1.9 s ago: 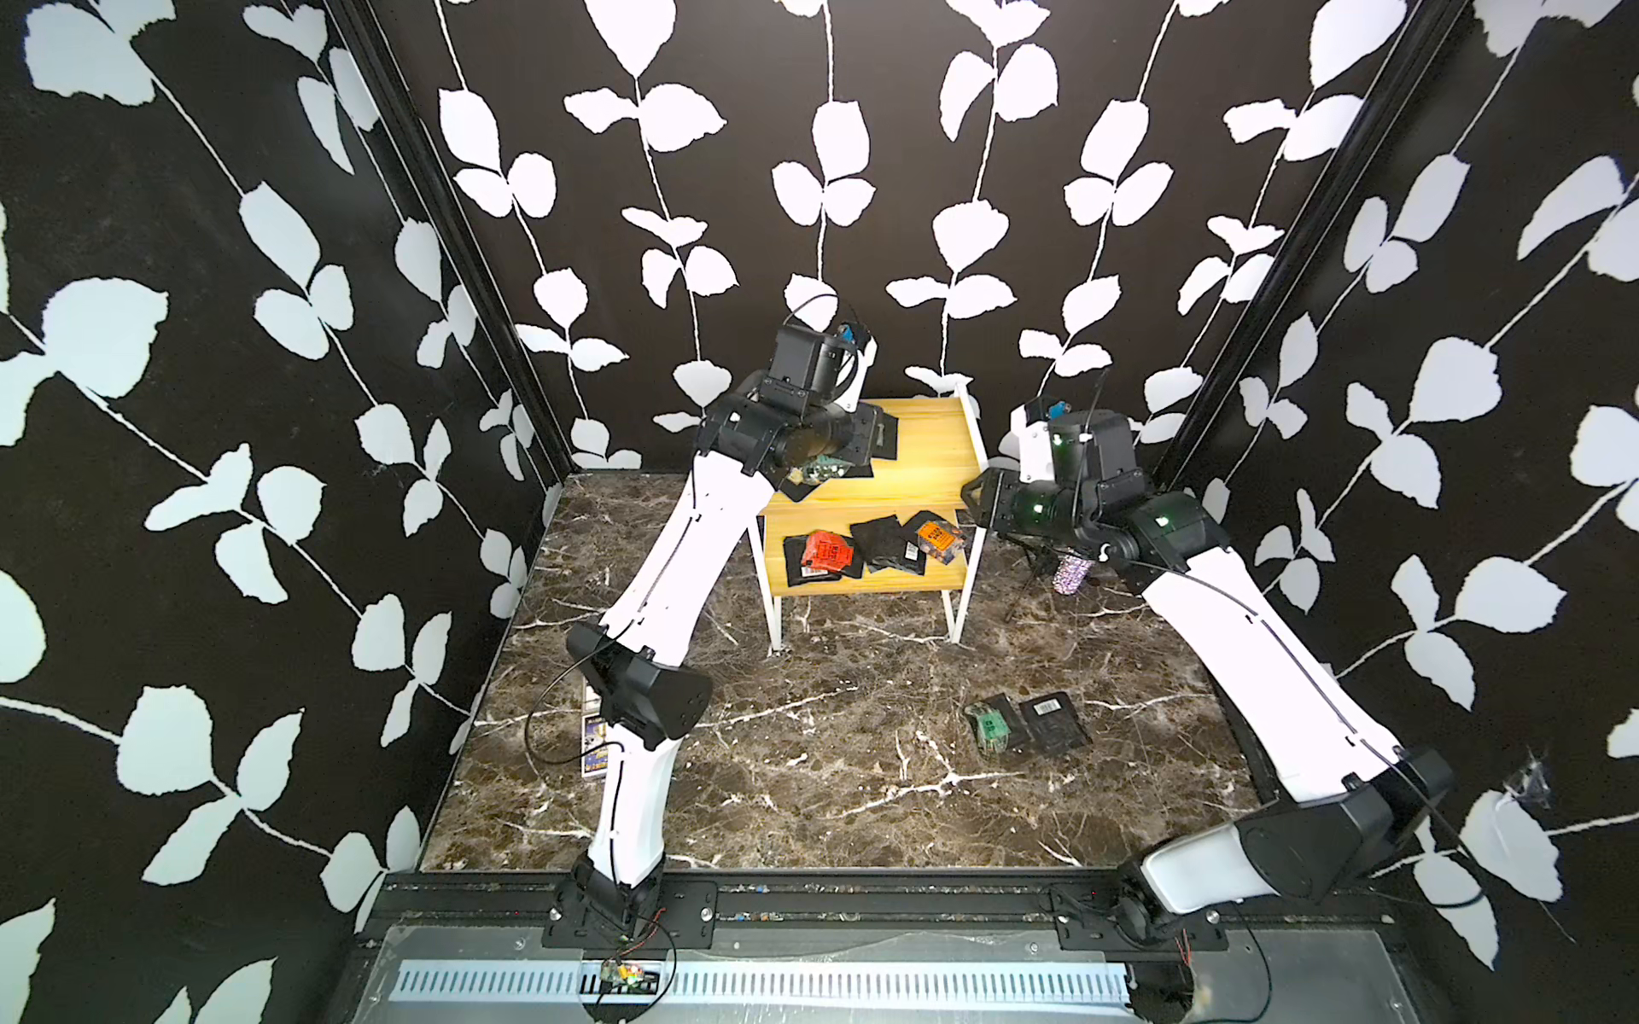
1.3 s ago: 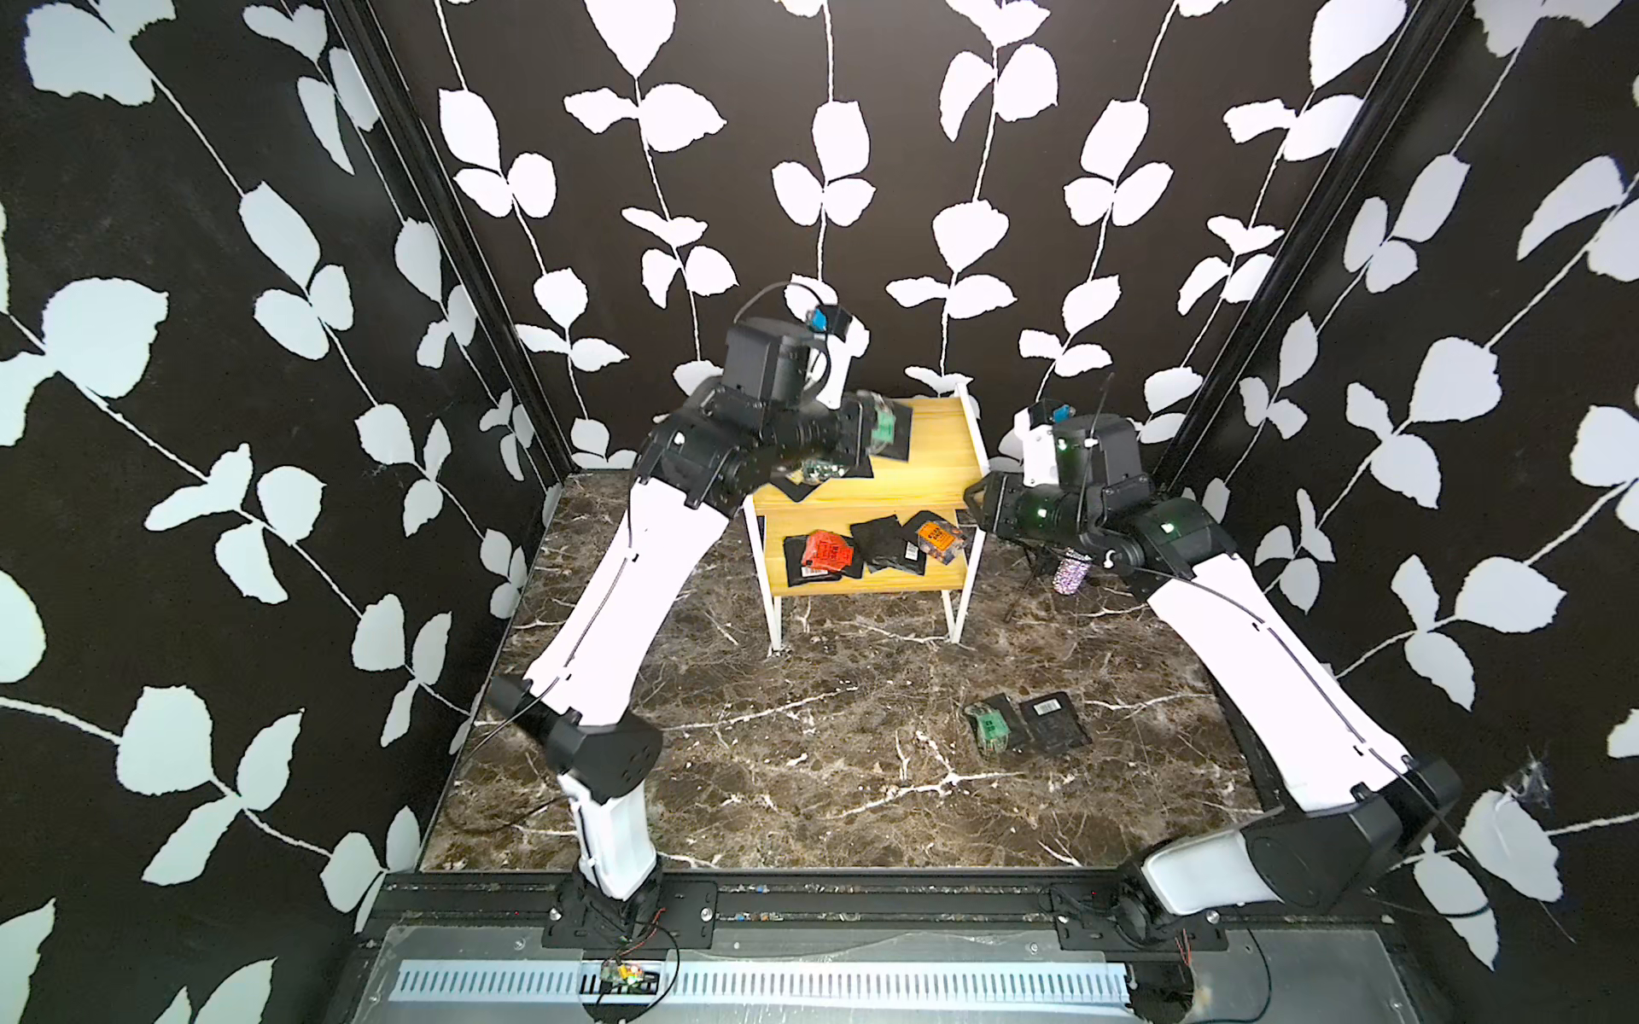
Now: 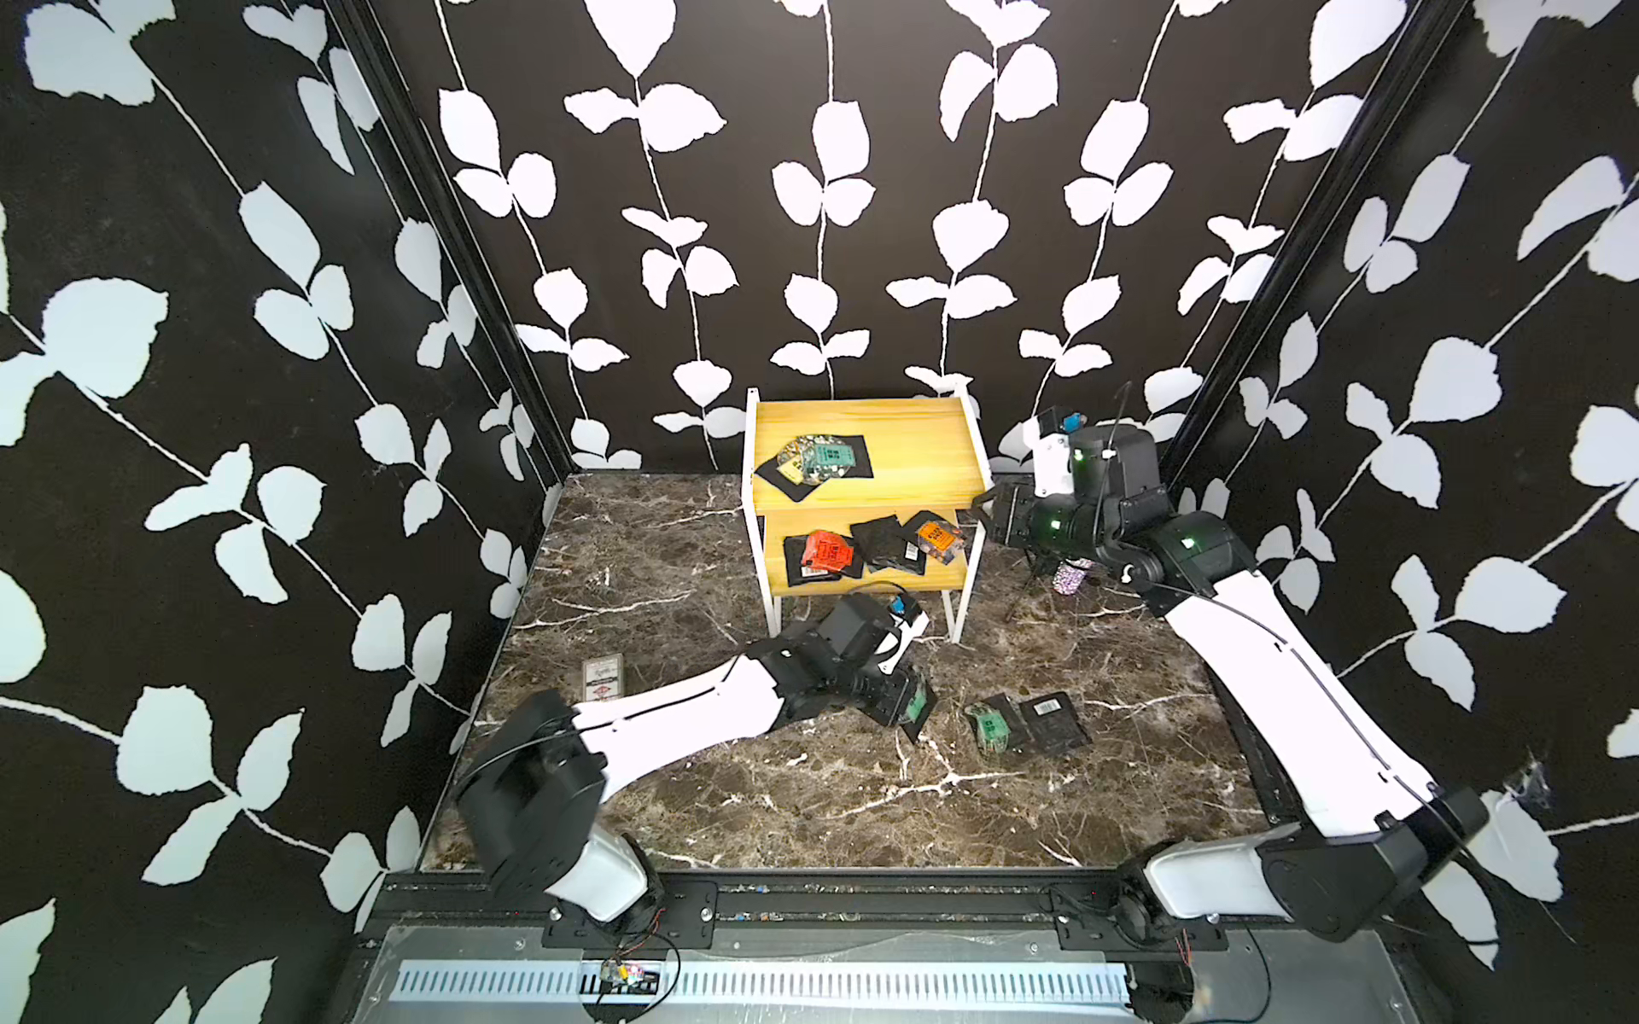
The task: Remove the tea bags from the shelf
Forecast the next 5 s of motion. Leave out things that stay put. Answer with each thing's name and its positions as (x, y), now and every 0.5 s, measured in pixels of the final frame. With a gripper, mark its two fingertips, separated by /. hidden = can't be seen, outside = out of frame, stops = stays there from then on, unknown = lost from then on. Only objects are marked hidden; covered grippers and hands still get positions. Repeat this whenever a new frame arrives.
green-label tea bag: (917, 707) (924, 722) (930, 737) stops
robot's left gripper: (916, 691)/(916, 691) (929, 709)/(929, 709) (916, 710)/(927, 716) (891, 705)/(905, 715) (875, 656)/(897, 669) (850, 565)/(884, 577) (818, 478)/(866, 484) (804, 453)/(849, 455) (806, 453)/(848, 456) (802, 452)/(845, 456) (816, 457)/(841, 459)

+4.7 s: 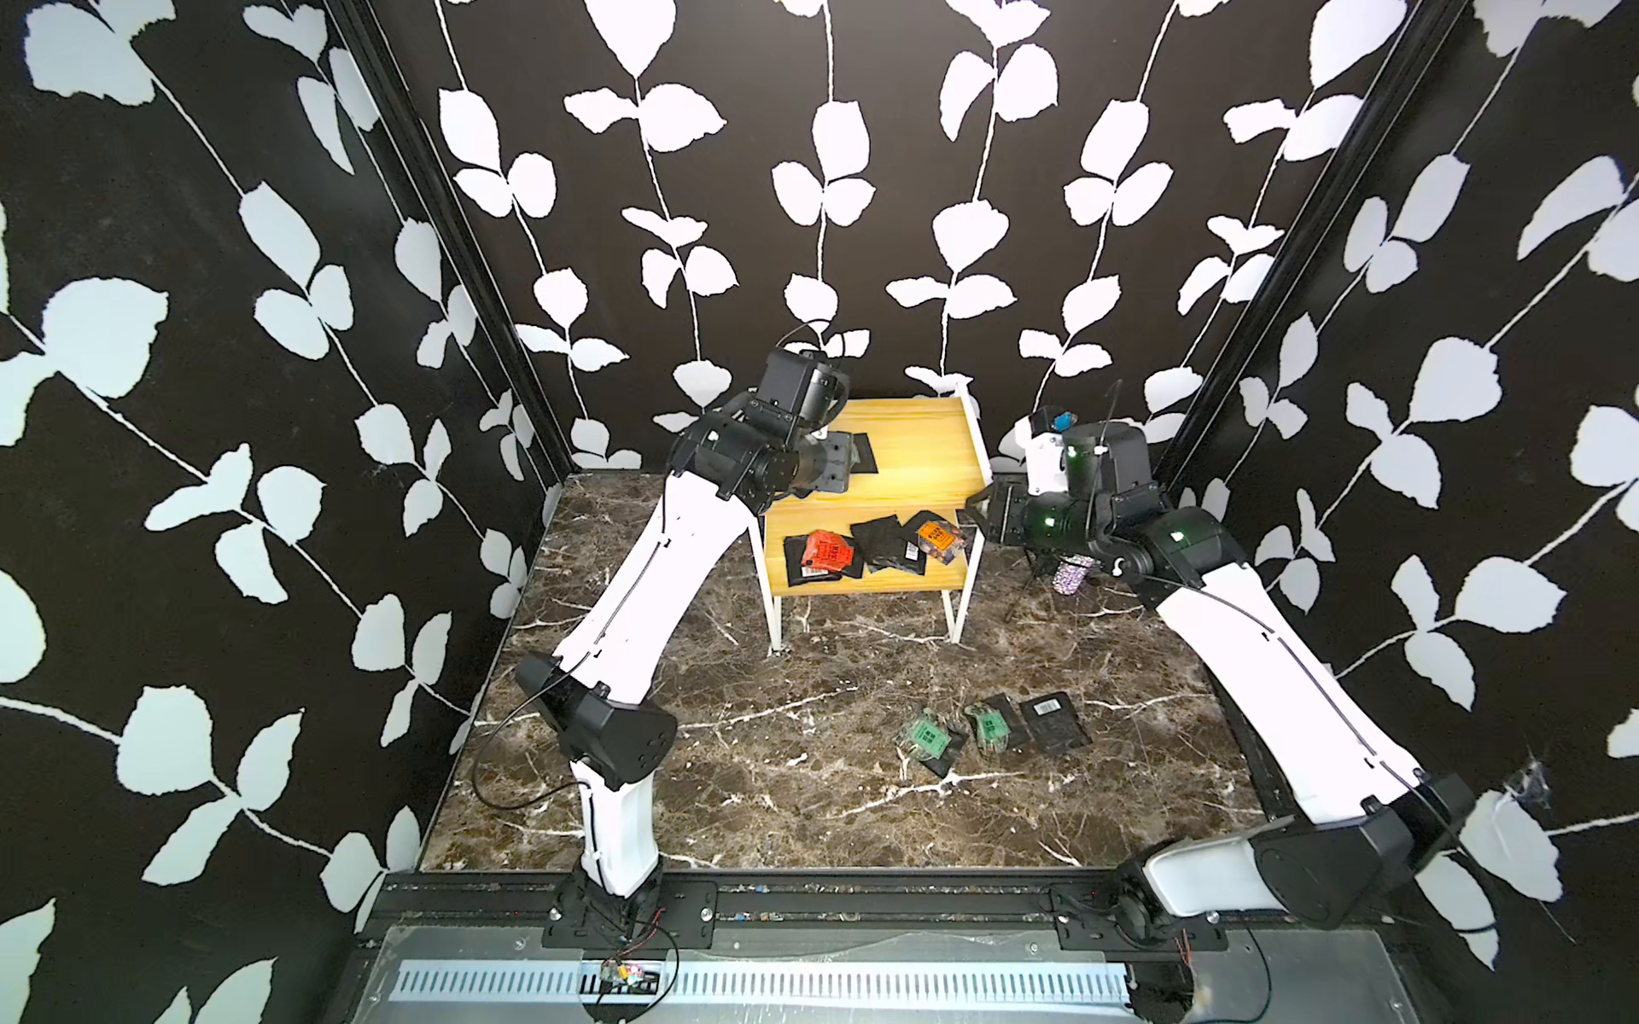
teal-label tea bag: (843, 453) (850, 456) (853, 456) (860, 458) (860, 458) (863, 457) (866, 457) (868, 456) (873, 456) (871, 448) (862, 546)
robot's left gripper: (806, 455)/(844, 459) (822, 458)/(838, 459) (832, 459)/(833, 459) (838, 442)/(838, 442) (825, 436)/(861, 440) (834, 455)/(870, 463) (845, 456)/(857, 459) (853, 451)/(853, 451) (858, 449)/(858, 450) (850, 447)/(850, 447) (845, 567)/(846, 567)

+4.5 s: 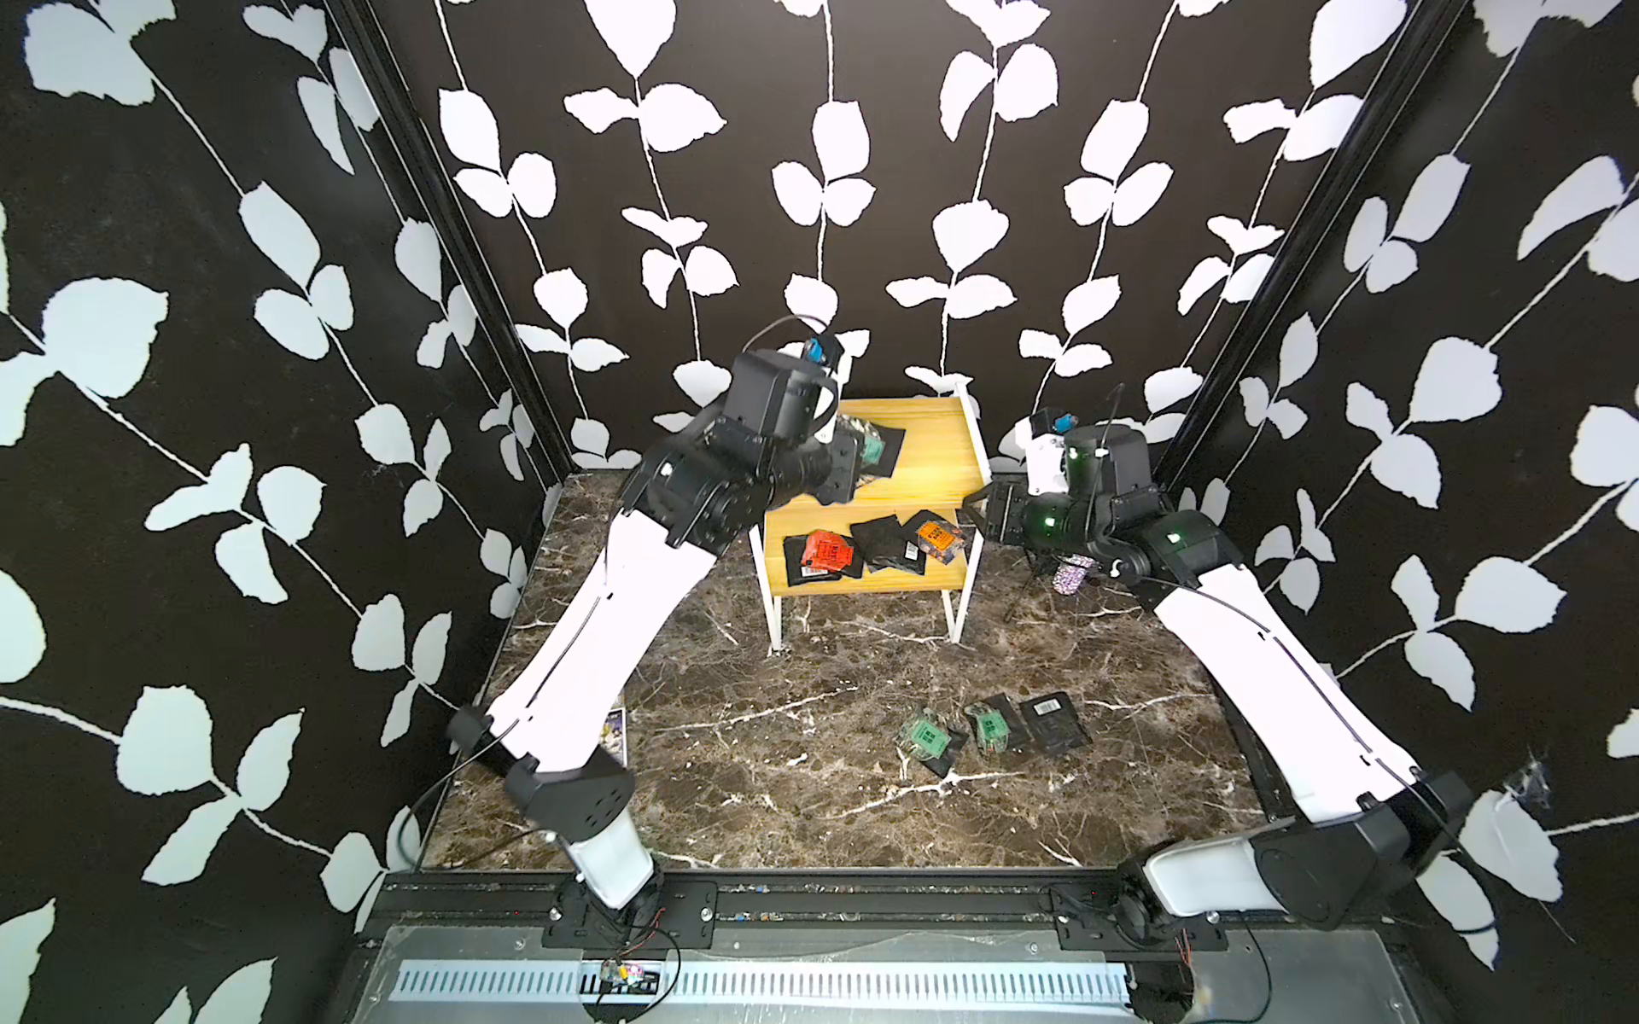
teal-label tea bag: (871, 448) (862, 546) (853, 645) (849, 711) (852, 729) (843, 737) stops
robot's left gripper: (850, 447)/(850, 447) (845, 567)/(846, 567) (836, 668)/(836, 668) (831, 712)/(831, 712) (838, 723)/(838, 723) (814, 732)/(828, 738) (802, 705)/(826, 716) (823, 629)/(851, 641) (816, 551)/(860, 565) (813, 480)/(864, 489) (797, 462)/(848, 469)

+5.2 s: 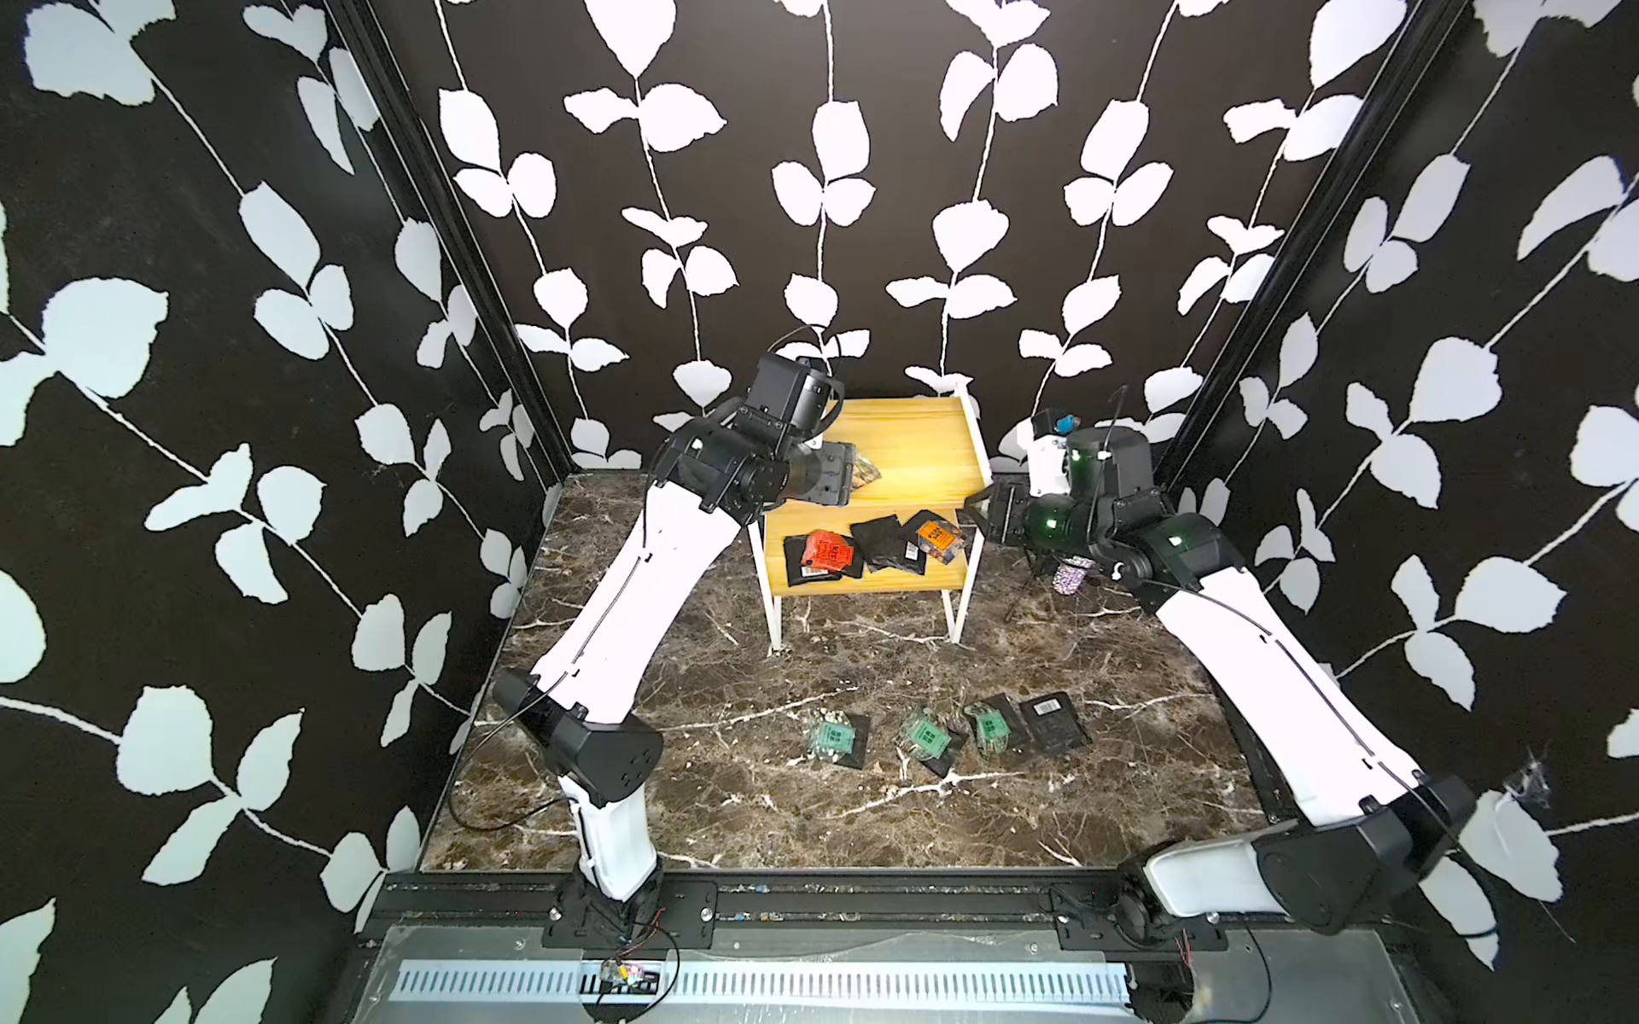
yellow-label tea bag: (835, 474) (843, 472) (851, 472) (858, 475) (863, 476) (862, 477) stops
robot's left gripper: (794, 463)/(844, 470) (799, 468)/(842, 474) (810, 469)/(829, 472) (806, 467)/(835, 471) (810, 452)/(854, 459) (826, 459)/(870, 470) (831, 469)/(856, 477) (831, 469)/(861, 478) (829, 470)/(872, 483) (826, 478)/(869, 491) (834, 483)/(855, 489)

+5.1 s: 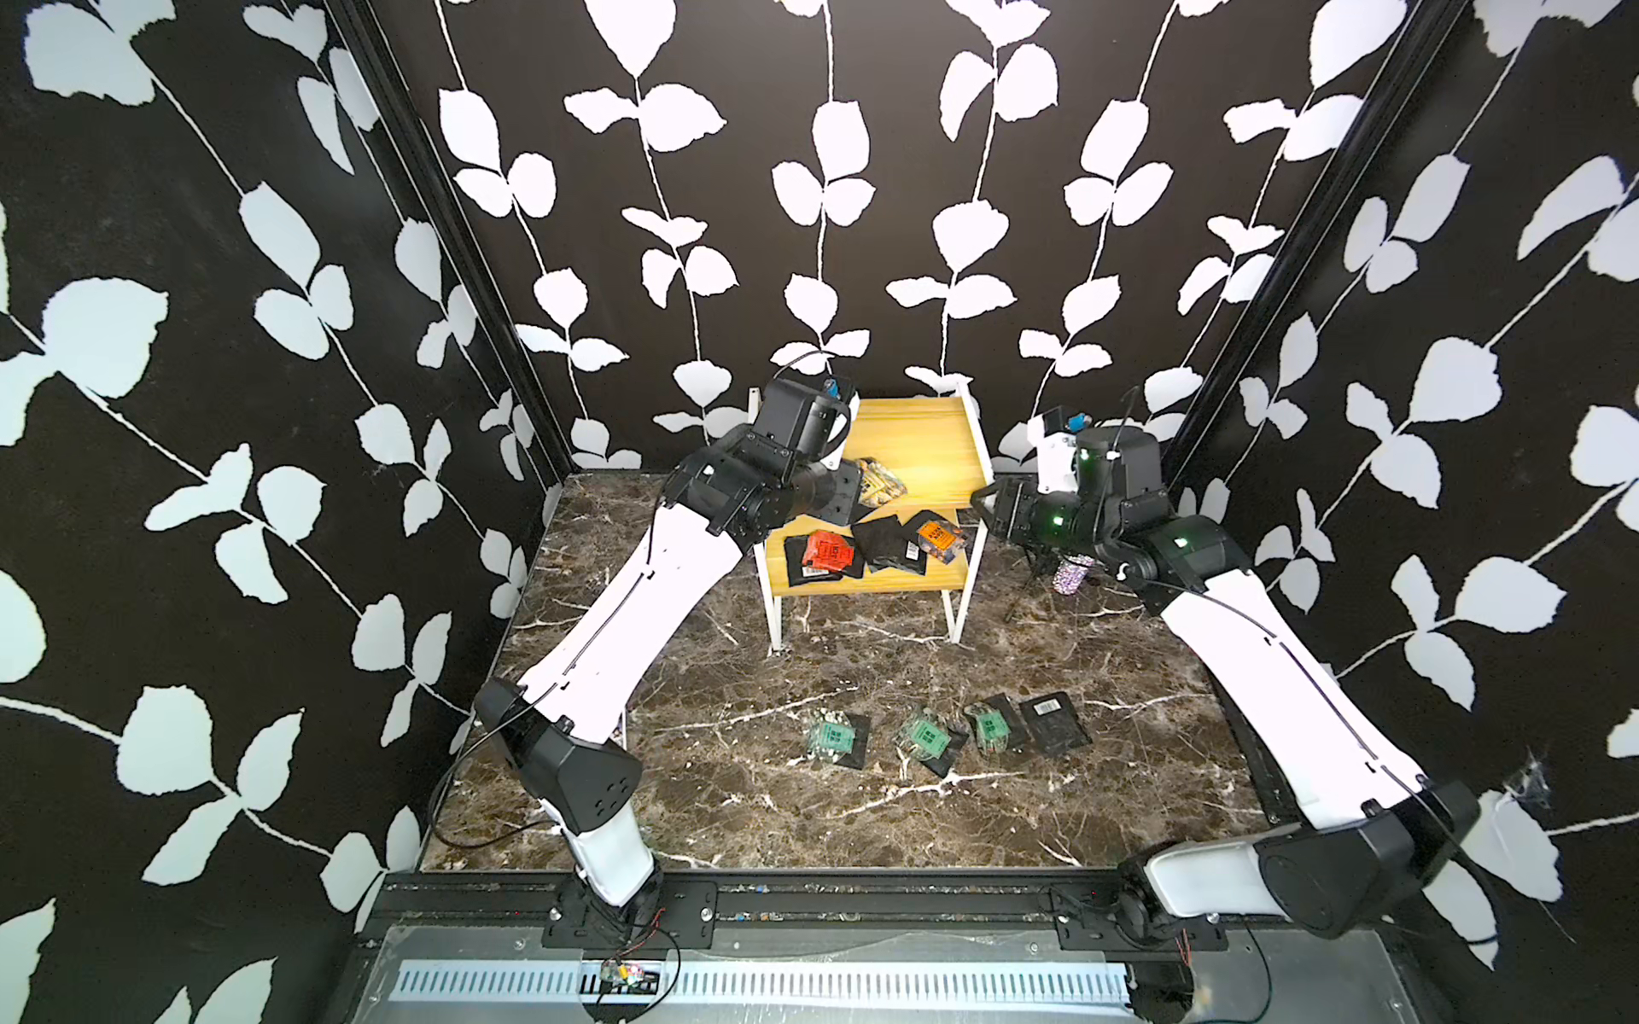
yellow-label tea bag: (866, 489) (877, 478) (889, 470) (899, 476) (899, 476) (899, 476) (898, 477) (891, 480) (880, 484) stops
robot's left gripper: (836, 483)/(853, 488) (844, 475)/(848, 476) (840, 449)/(858, 454) (836, 454)/(874, 466) (844, 446)/(892, 459) (865, 456)/(928, 484) (877, 466)/(927, 495) (881, 469)/(913, 487) (874, 478)/(895, 489) (862, 488)/(898, 510) (860, 496)/(876, 507)

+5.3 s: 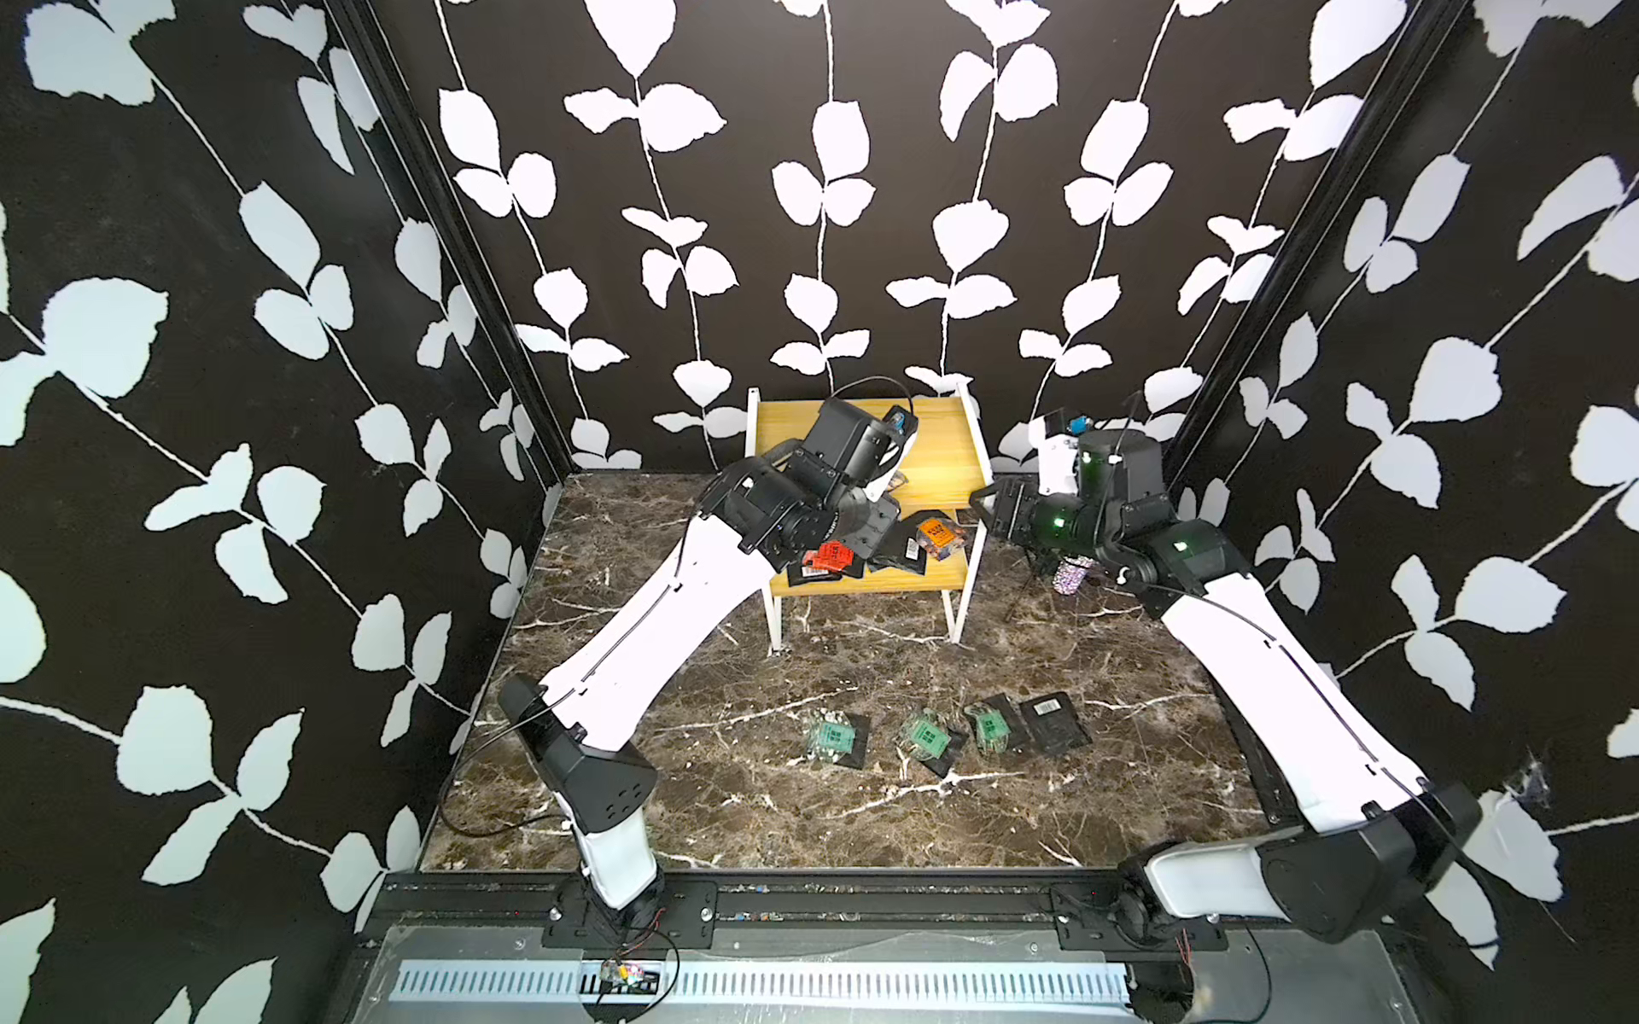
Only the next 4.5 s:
yellow-label tea bag: (868, 492) (854, 521) (814, 615) (761, 719) stops
robot's left gripper: (867, 502)/(872, 505) (857, 518)/(857, 518) (816, 552)/(816, 552) (791, 653)/(791, 653) (774, 672)/(797, 678) (772, 673)/(806, 675) (775, 657)/(812, 655) stops
robot's right gripper: (973, 496)/(997, 503) (973, 496)/(997, 503) (973, 496)/(997, 503) (973, 496)/(997, 502) (976, 507)/(1006, 512) (994, 555)/(1030, 560) (996, 570)/(1027, 580) (976, 558)/(1002, 572) (964, 536)/(988, 553) (951, 525)/(972, 544)

